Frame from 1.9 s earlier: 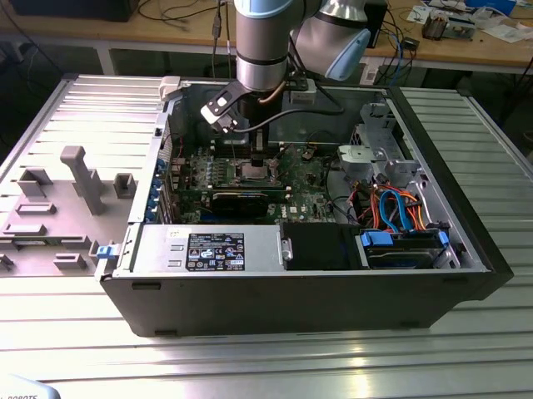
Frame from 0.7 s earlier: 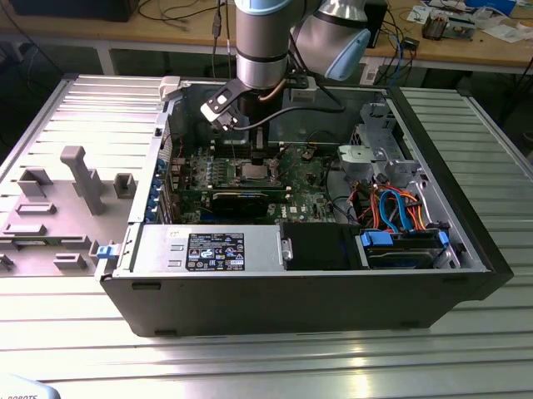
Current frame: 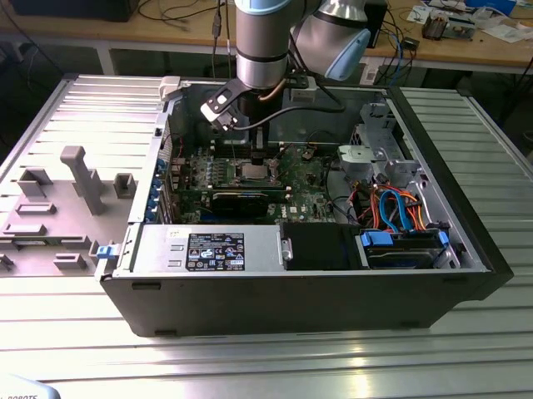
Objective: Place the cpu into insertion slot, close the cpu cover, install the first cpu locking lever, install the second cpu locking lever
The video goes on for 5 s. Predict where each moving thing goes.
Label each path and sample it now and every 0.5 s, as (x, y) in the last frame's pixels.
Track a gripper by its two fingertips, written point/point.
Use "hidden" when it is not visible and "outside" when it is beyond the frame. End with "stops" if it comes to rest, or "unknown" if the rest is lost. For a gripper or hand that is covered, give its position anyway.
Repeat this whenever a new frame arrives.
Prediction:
gripper: (257, 164)/(257, 164) (257, 163)/(257, 162) (257, 160)/(257, 160) (258, 158)/(258, 158) (258, 155)/(258, 155) (258, 149)/(258, 149) stops

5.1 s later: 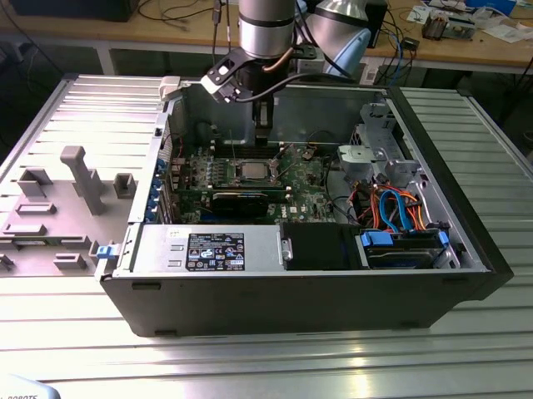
gripper: (261, 145)/(261, 145) (262, 145)/(262, 145) (262, 144)/(262, 144) (263, 144)/(263, 143) (268, 144)/(268, 143) (271, 144)/(271, 144) (277, 144)/(277, 144) (282, 144)/(282, 144) (285, 144)/(285, 144) (287, 144)/(287, 144) (290, 144)/(290, 144)

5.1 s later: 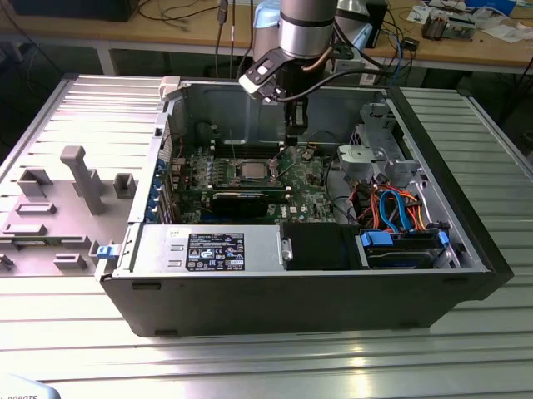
gripper: (290, 144)/(290, 144) (294, 144)/(294, 144) (298, 144)/(298, 144) (301, 145)/(301, 144) (305, 145)/(305, 145) (308, 145)/(308, 145) (308, 147)/(308, 146) (308, 147)/(308, 147) stops

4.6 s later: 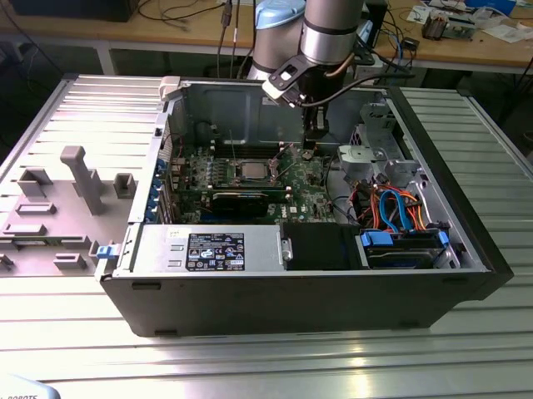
gripper: (308, 148)/(308, 148) (307, 152)/(307, 152) (304, 154)/(304, 153) (300, 154)/(300, 153) (298, 154)/(298, 153) stops

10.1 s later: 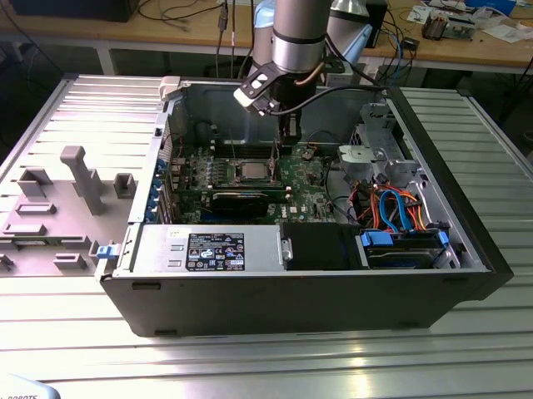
metal CPU socket cover: (274, 158) (273, 158) (269, 158) (260, 164) (254, 170) stops

